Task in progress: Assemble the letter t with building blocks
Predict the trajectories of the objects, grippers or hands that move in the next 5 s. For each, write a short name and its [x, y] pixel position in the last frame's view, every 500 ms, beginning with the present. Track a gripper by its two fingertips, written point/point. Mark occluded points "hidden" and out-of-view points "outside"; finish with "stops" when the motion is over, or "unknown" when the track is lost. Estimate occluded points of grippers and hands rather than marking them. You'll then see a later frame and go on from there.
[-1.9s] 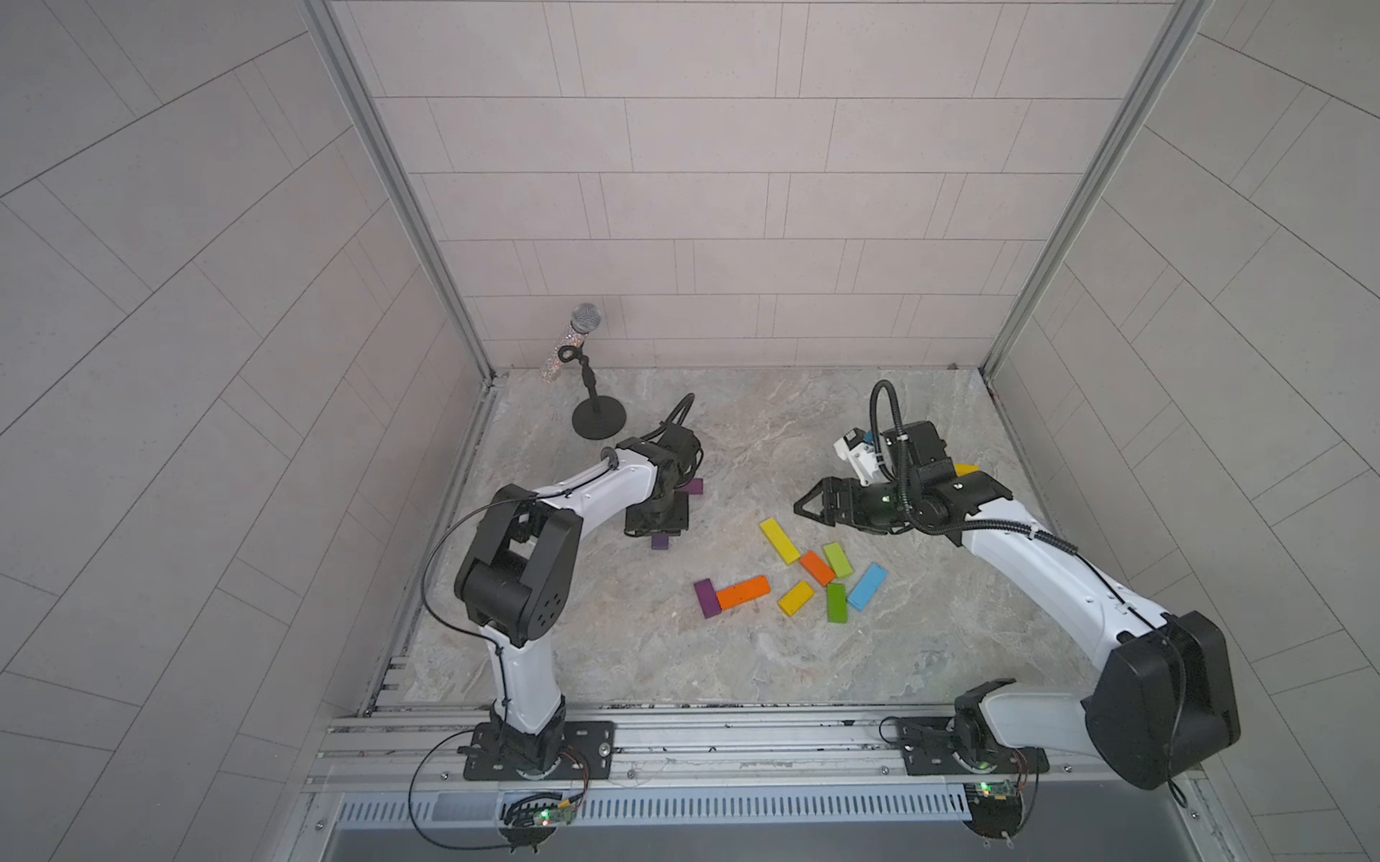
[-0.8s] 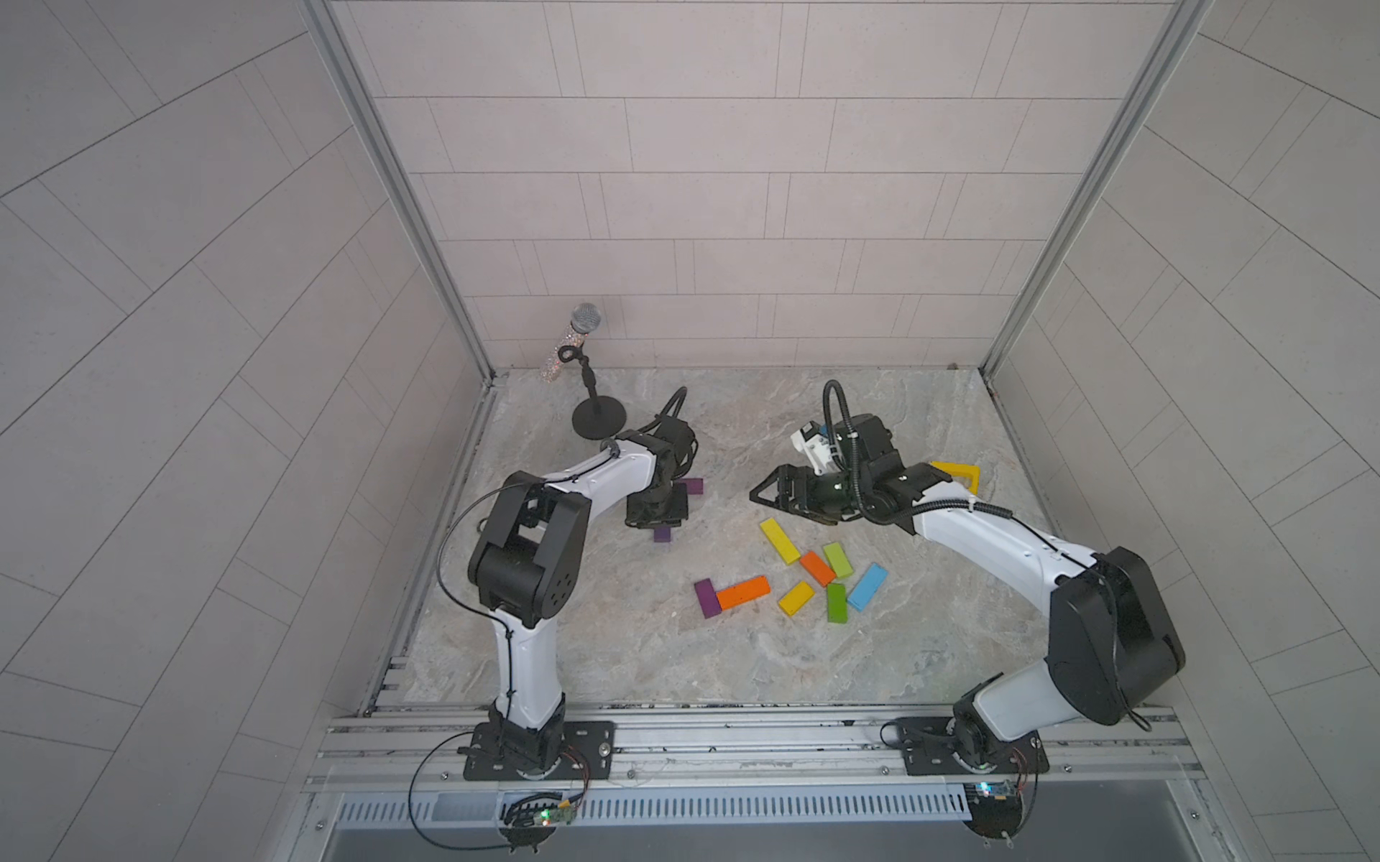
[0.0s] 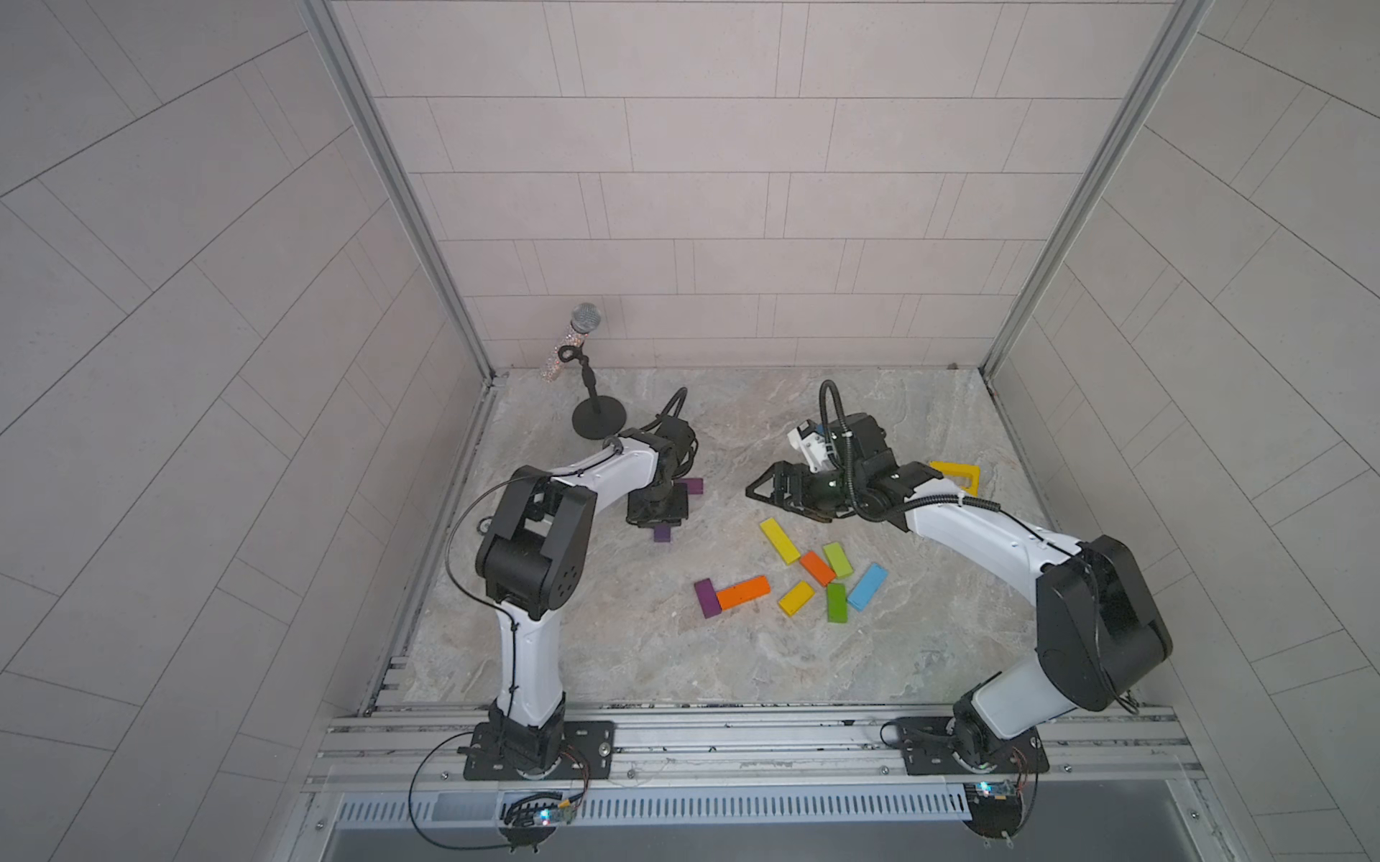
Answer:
left gripper: [649, 524]/[675, 524] [651, 519]/[675, 519] [650, 518]/[673, 518] [649, 517]/[673, 517] [647, 518]/[675, 518] [644, 514]/[677, 513] [653, 547]/[688, 542] [676, 607]/[711, 594] [685, 608]/[721, 593] stops
right gripper: [746, 491]/[776, 509] [746, 491]/[776, 509] [748, 491]/[778, 509] [748, 491]/[778, 509] [748, 491]/[778, 509] [749, 494]/[779, 511] [766, 520]/[797, 536] [792, 575]/[823, 591] stops

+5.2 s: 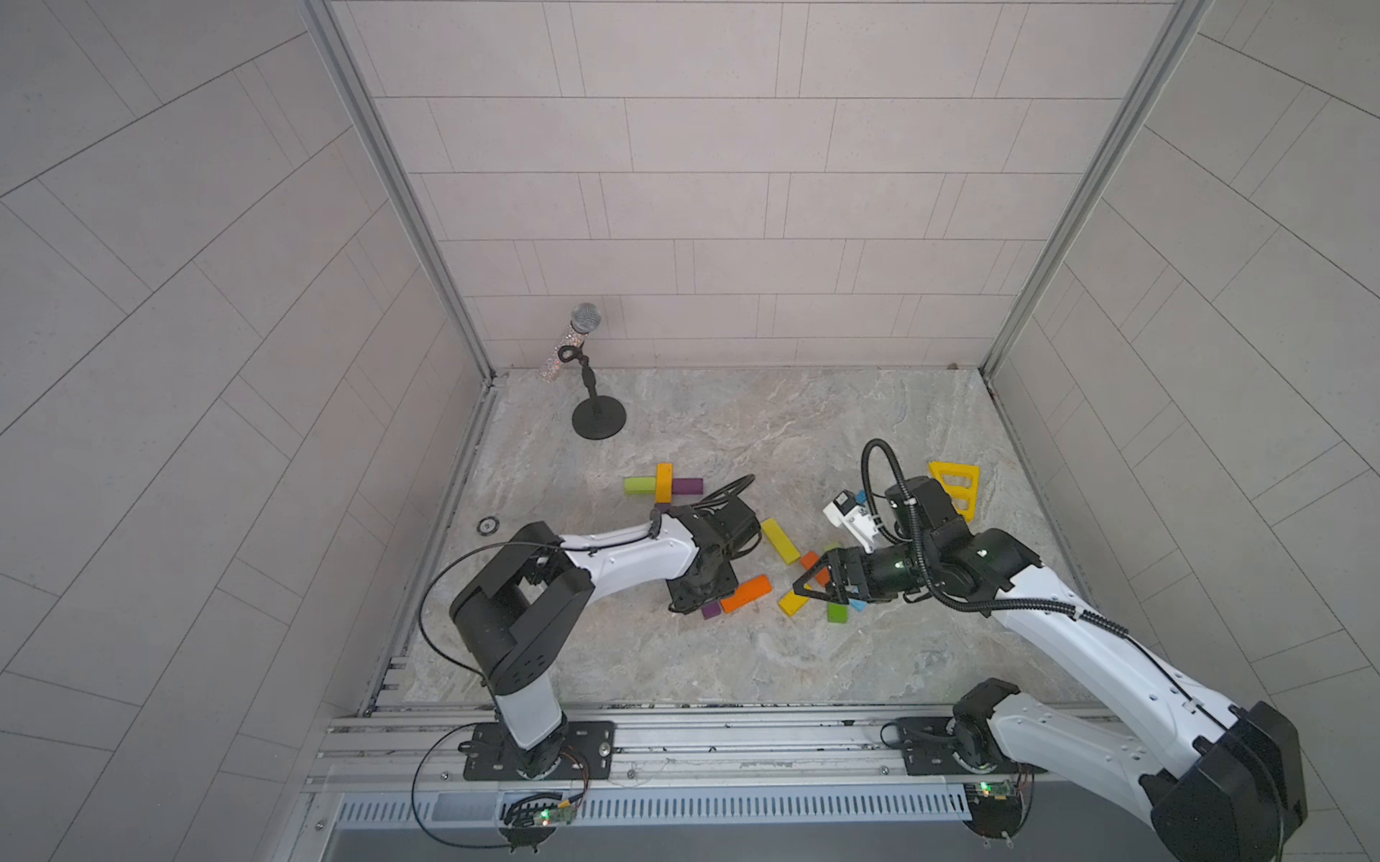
purple block: [707, 599] [707, 601] [699, 601] [662, 578] [646, 561] [654, 556] stops
left gripper: [694, 603]/[720, 595] [694, 603]/[720, 595] [686, 608]/[712, 599] [649, 582]/[675, 578] [633, 564]/[659, 561] [641, 557]/[667, 556] stops
right gripper: [791, 586]/[824, 601] [791, 586]/[824, 601] [789, 584]/[822, 597] [776, 554]/[809, 569] [766, 526]/[798, 541] [775, 514]/[810, 527] [781, 508]/[818, 523] stops

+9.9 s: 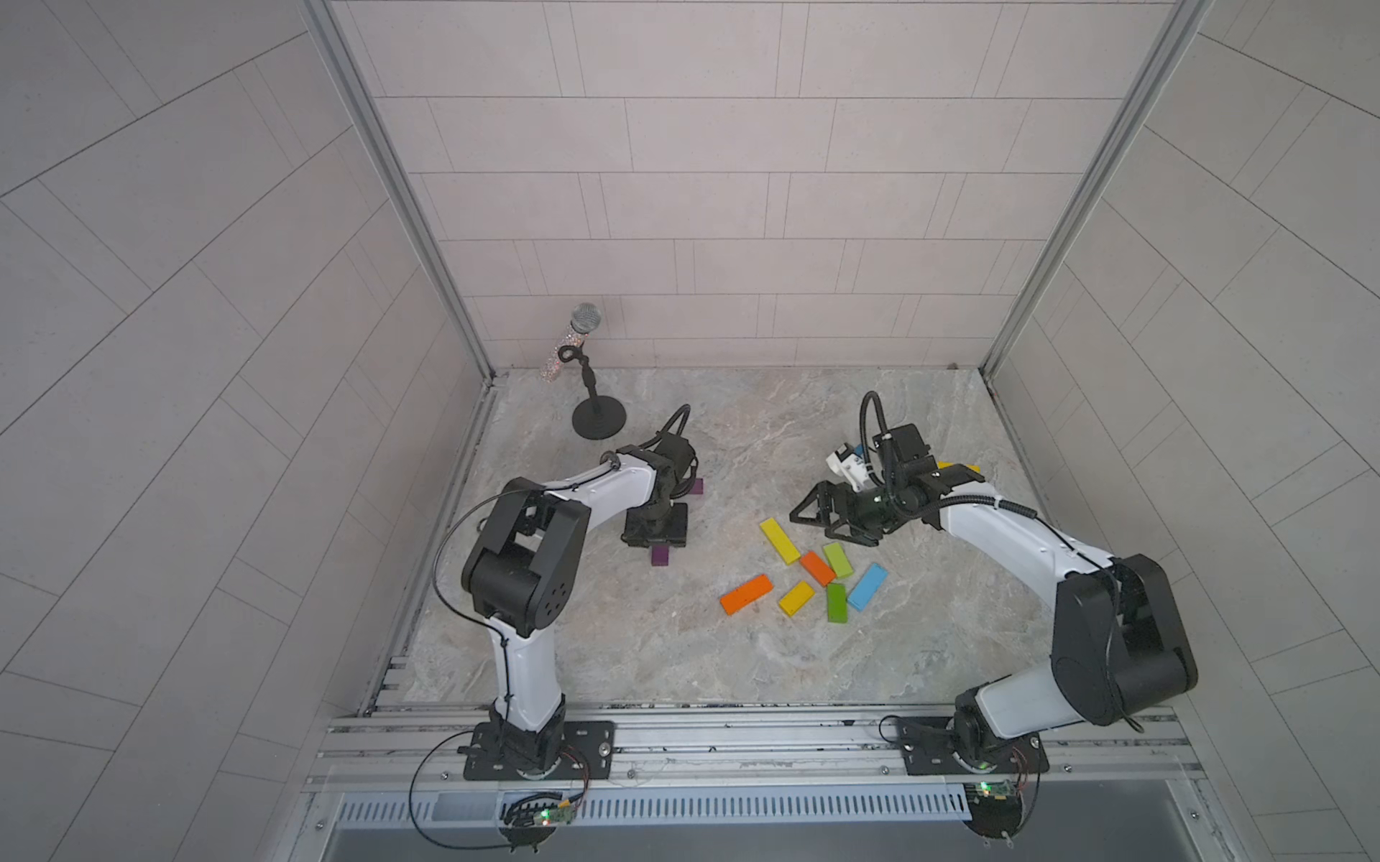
long orange block: [746, 593] [746, 593] [746, 593] [746, 593] [746, 593] [746, 593] [746, 597] [745, 596] [733, 588] [717, 573] [704, 560]
left gripper: [643, 545]/[679, 545] [646, 551]/[658, 528] [648, 561]/[650, 532] [649, 573]/[653, 550] [645, 569]/[649, 547] [645, 569]/[649, 547] [645, 569]/[649, 547] [644, 569]/[649, 547] [637, 565]/[642, 542] [620, 552]/[623, 529] [614, 543]/[616, 522]
right gripper: [789, 517]/[826, 534] [766, 554]/[797, 571] [753, 573]/[775, 593] [745, 580]/[760, 603] [748, 588]/[761, 614] [742, 582]/[757, 608] [744, 586]/[757, 612] [743, 583]/[752, 607] [735, 575]/[740, 599] [722, 560]/[725, 584] [709, 547]/[710, 571]

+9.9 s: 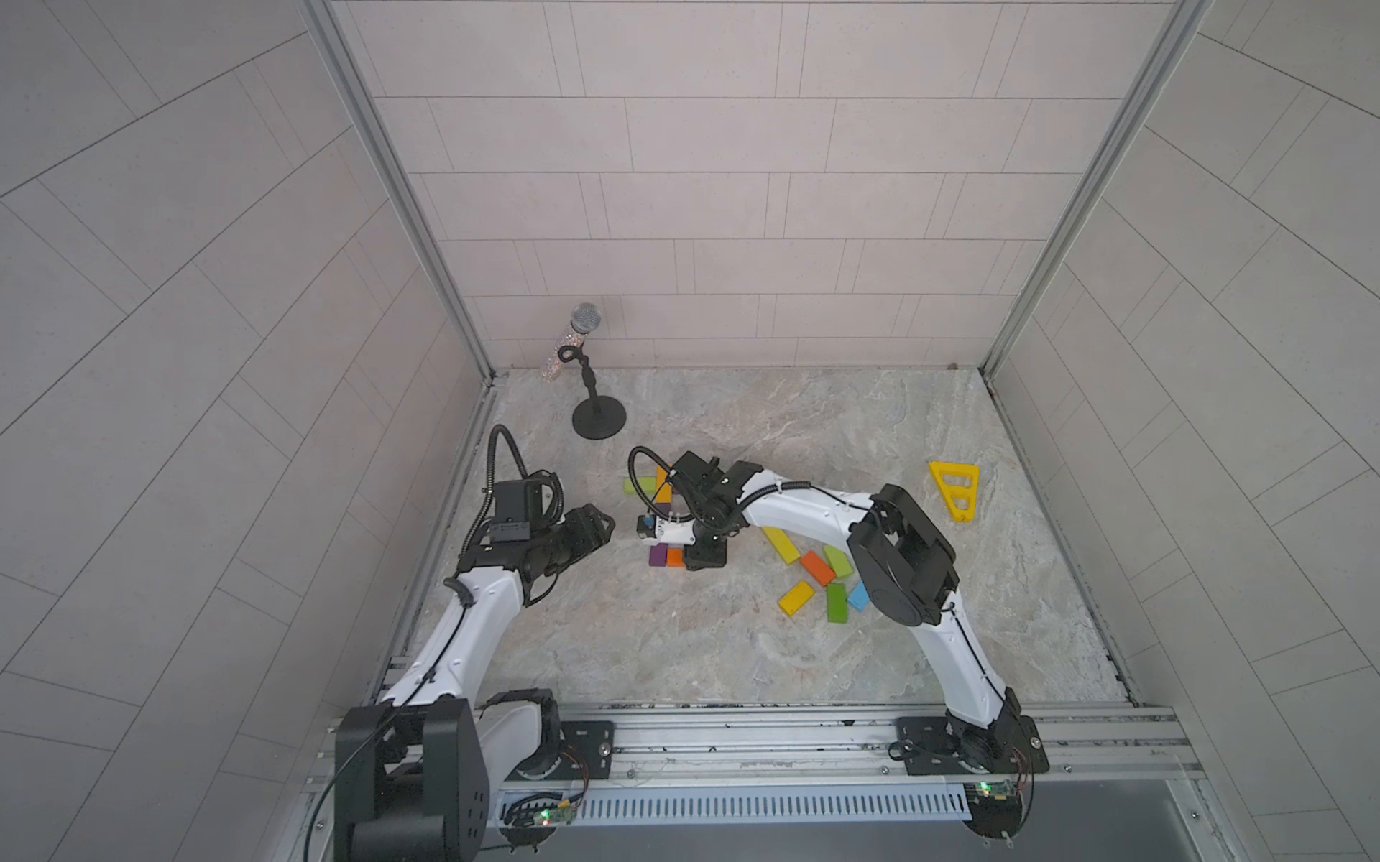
left gripper: [608, 537]/[610, 519] [606, 541]/[609, 526] [619, 547]/[621, 531] [635, 557]/[638, 539] [646, 560]/[648, 543] [649, 560]/[651, 543] [647, 556]/[651, 539] stops
right gripper: [696, 541]/[696, 571] [698, 531]/[696, 560] [713, 538]/[725, 565] [722, 542]/[741, 566] [721, 541]/[740, 565] [720, 541]/[740, 565] [734, 538]/[753, 560] [762, 533]/[781, 551] [768, 534]/[789, 547] [769, 538]/[792, 542] [770, 545]/[793, 534]

